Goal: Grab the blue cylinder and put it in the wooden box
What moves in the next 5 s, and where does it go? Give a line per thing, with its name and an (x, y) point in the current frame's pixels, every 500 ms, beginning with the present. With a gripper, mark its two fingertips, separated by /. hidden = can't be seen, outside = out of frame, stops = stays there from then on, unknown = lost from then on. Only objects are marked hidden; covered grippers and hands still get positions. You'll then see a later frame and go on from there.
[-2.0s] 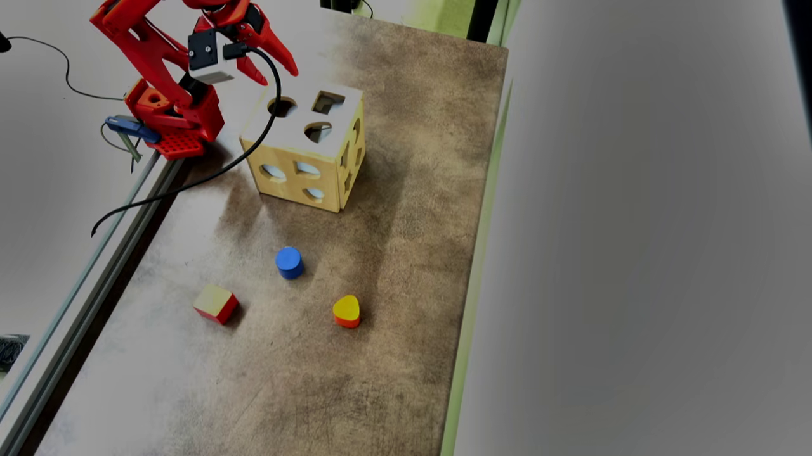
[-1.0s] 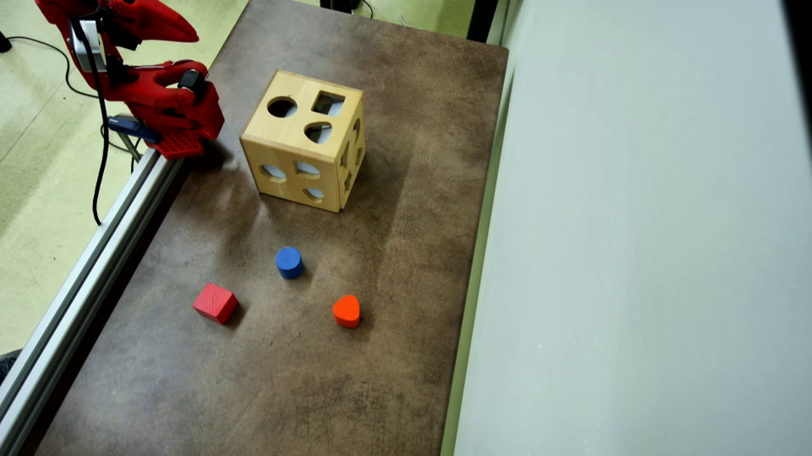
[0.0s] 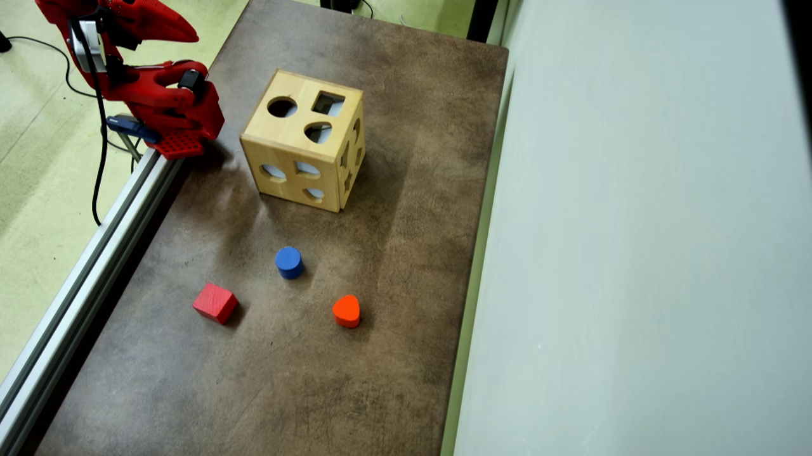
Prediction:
gripper: (204, 39)/(204, 40) (237, 43)/(236, 44) (251, 129)/(251, 129) (268, 165)/(268, 165) (279, 207)/(278, 207) (280, 221)/(272, 212) (272, 235)/(264, 224) (268, 256)/(262, 244) (269, 256)/(258, 241) (282, 249)/(265, 230) (280, 249)/(263, 230)

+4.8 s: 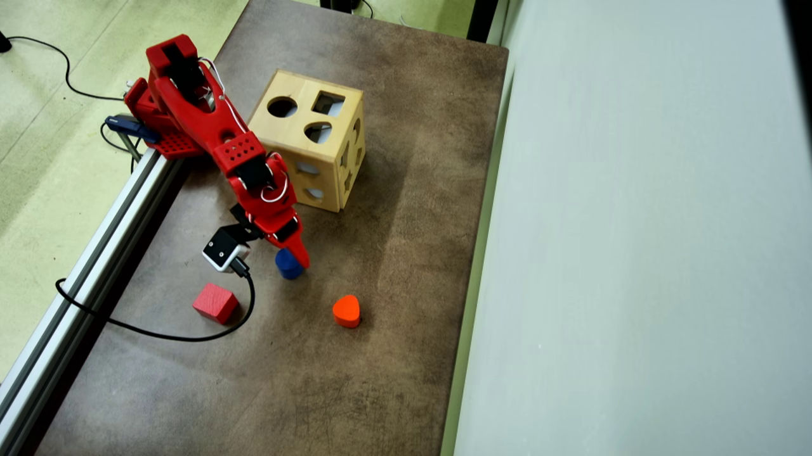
gripper: (281, 249)/(264, 231) (279, 249)/(262, 230) (274, 255)/(258, 235) (273, 261)/(258, 241) (277, 259)/(261, 239) (281, 256)/(265, 237) (281, 256)/(265, 237) (276, 265)/(264, 248) (278, 264)/(265, 247) (283, 261)/(269, 245) (283, 261)/(272, 248)

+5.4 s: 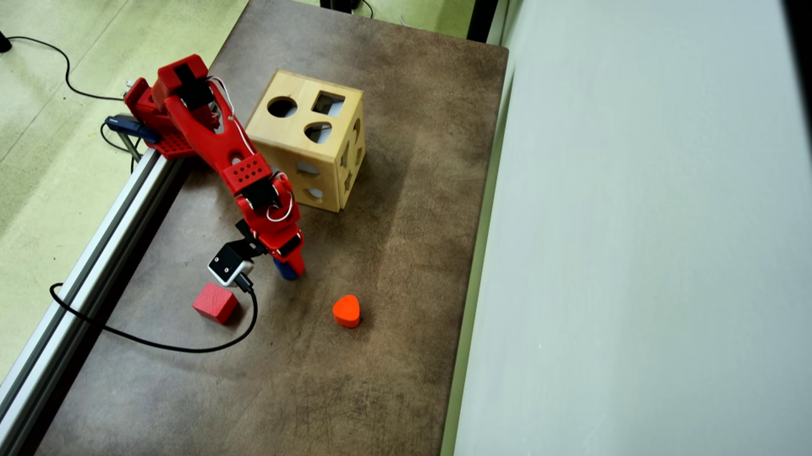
blue cylinder: (287, 265) (287, 265) (285, 254) (279, 223) (280, 185) (291, 142) (294, 117) (295, 97) (290, 90) (282, 89) (278, 93)
gripper: (283, 261)/(272, 248) (283, 261)/(273, 249) (286, 250)/(275, 238) (276, 225)/(264, 213) (273, 188)/(260, 178) (289, 148)/(274, 142) (297, 117)/(279, 114) (292, 99)/(275, 97) (286, 97)/(268, 95) (276, 93)/(258, 92) (273, 97)/(254, 95)

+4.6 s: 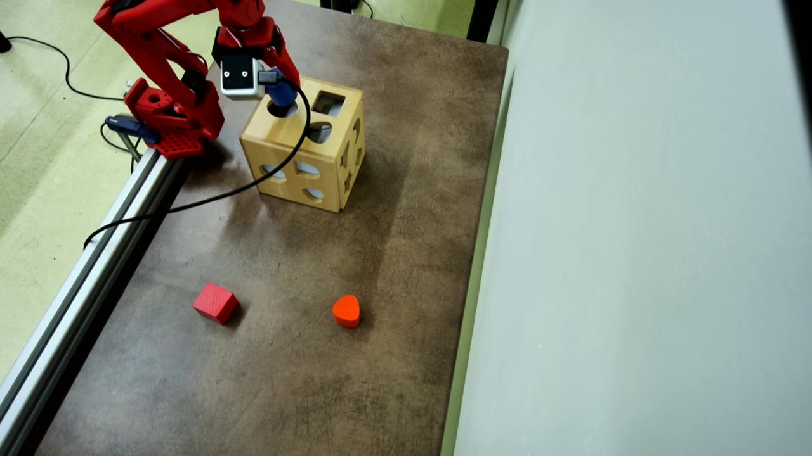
gripper: (276, 94)/(257, 93) (273, 97)/(254, 95) (272, 102)/(253, 100) (273, 100)/(249, 97) (273, 100)/(249, 97) (273, 100)/(249, 97) (273, 77)/(251, 80) (254, 61)/(235, 70) (233, 50)/(221, 64) (233, 50)/(221, 64) (224, 46)/(216, 60)

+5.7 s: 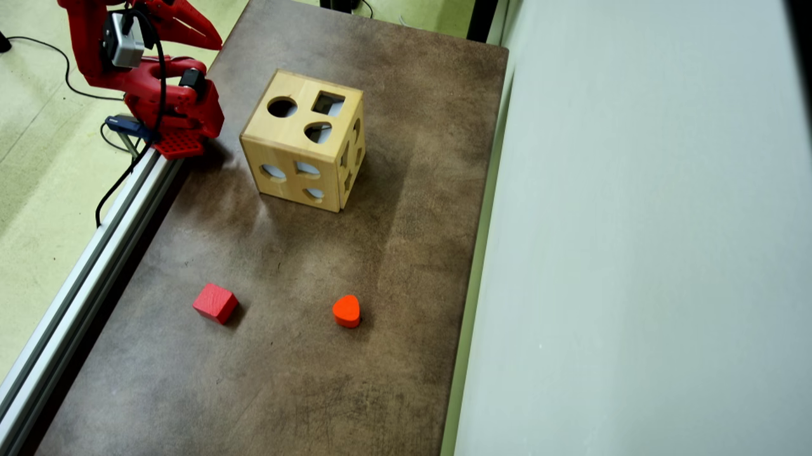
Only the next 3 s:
gripper: (228, 49)/(228, 49) (227, 48)/(227, 49) (217, 43)/(217, 43) stops

